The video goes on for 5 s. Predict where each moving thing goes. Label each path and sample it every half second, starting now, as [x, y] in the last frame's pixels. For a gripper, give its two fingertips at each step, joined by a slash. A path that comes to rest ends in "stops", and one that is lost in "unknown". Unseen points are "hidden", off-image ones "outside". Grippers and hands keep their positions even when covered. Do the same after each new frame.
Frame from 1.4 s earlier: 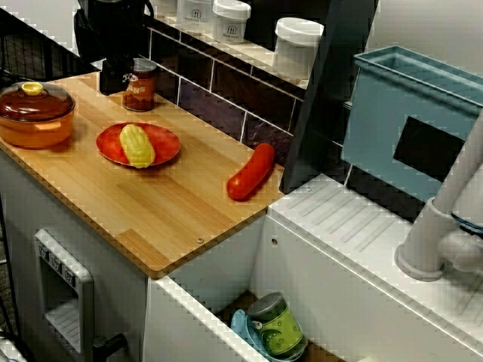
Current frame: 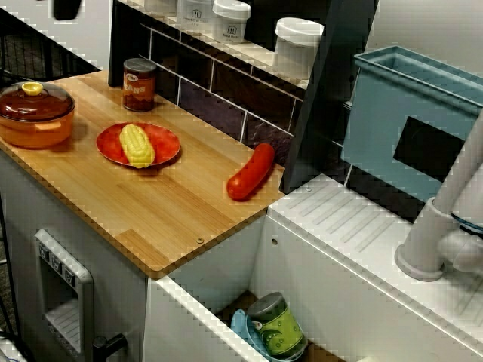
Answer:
black robot gripper: [54, 0]/[65, 19] [43, 12]/[57, 31] [32, 24]/[49, 44] [20, 35]/[41, 56] [8, 52]/[28, 74] [7, 55]/[27, 77] [12, 50]/[35, 70] [17, 55]/[40, 76] [21, 66]/[44, 87] [21, 78]/[43, 98] [25, 84]/[39, 97]

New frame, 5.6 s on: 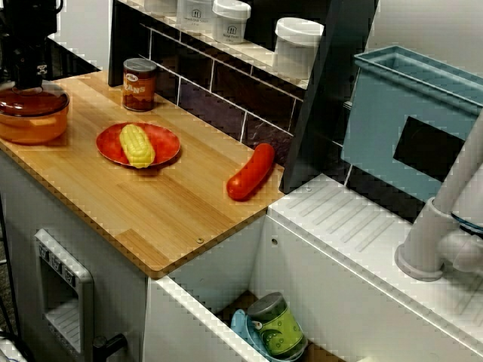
black robot gripper: [22, 81]/[29, 88] [18, 52]/[26, 59] [14, 48]/[28, 61] [12, 55]/[29, 70] [10, 61]/[30, 80] [9, 65]/[30, 86] [11, 65]/[32, 85] [16, 72]/[38, 93] [17, 75]/[38, 96] [17, 77]/[37, 95] [23, 83]/[29, 91]

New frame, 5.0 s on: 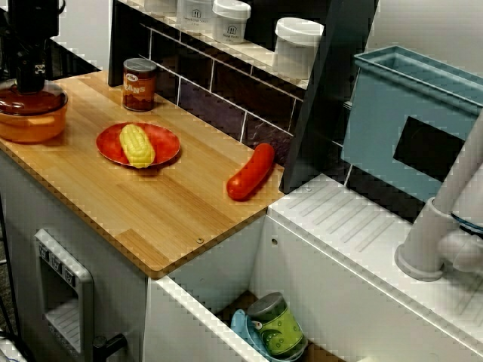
tinted lid with yellow knob: [28, 97] [24, 93] [23, 91] [23, 91] [23, 91] [23, 91] [23, 91] [23, 91] [24, 88] [25, 79] [33, 64]
black robot gripper: [23, 83]/[29, 91] [15, 76]/[20, 83] [8, 65]/[14, 73] [4, 62]/[15, 76] [0, 55]/[21, 75] [5, 61]/[26, 80] [9, 74]/[26, 88] [15, 80]/[24, 89] [18, 77]/[24, 84] [21, 66]/[27, 74] [29, 50]/[35, 57]

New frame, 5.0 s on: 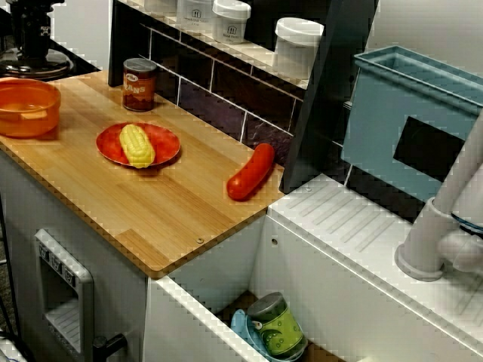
tinted lid with yellow knob: [33, 64] [56, 71] [77, 89] [71, 106] [64, 123] [68, 136] [77, 148] [81, 153] [80, 151] stops
black robot gripper: [29, 50]/[35, 57] [53, 57]/[59, 65] [74, 75]/[78, 84] [68, 93]/[72, 102] [62, 110]/[65, 120] [66, 124]/[68, 134] [76, 137]/[79, 146] [80, 141]/[84, 151] [78, 139]/[82, 149] [75, 135]/[80, 146] [71, 126]/[82, 149]

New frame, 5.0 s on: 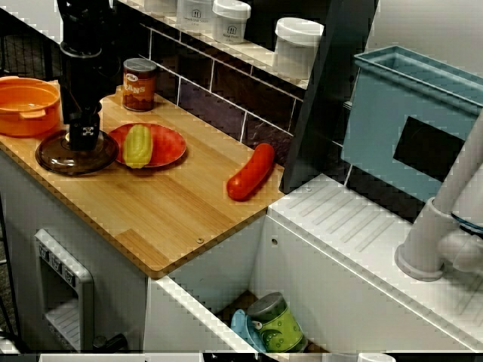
black robot gripper: [71, 126]/[82, 149] [80, 109]/[92, 134] [89, 103]/[104, 127] [99, 98]/[116, 121] [104, 94]/[128, 115] [103, 99]/[133, 119] [109, 106]/[143, 122] [122, 116]/[157, 133] [128, 130]/[162, 148] [127, 132]/[160, 150] [127, 134]/[158, 152]

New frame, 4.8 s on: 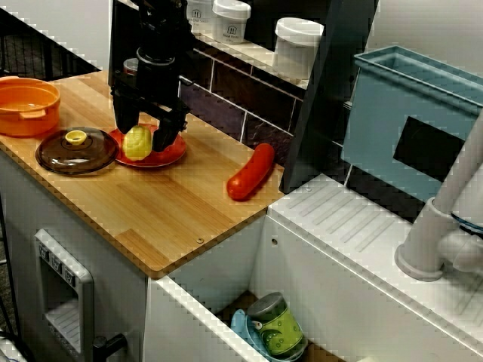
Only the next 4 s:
yellow toy corn cob: [138, 143] [132, 145] [129, 142] [129, 127] [122, 103] [105, 87] [89, 76] [71, 67] [54, 61]
black robot gripper: [126, 133]/[159, 151] [127, 137]/[155, 154] [129, 134]/[153, 151] [130, 121]/[154, 137] [122, 96]/[146, 112] [109, 81]/[131, 98] [94, 72]/[116, 88] [77, 64]/[98, 80] [61, 59]/[81, 74]

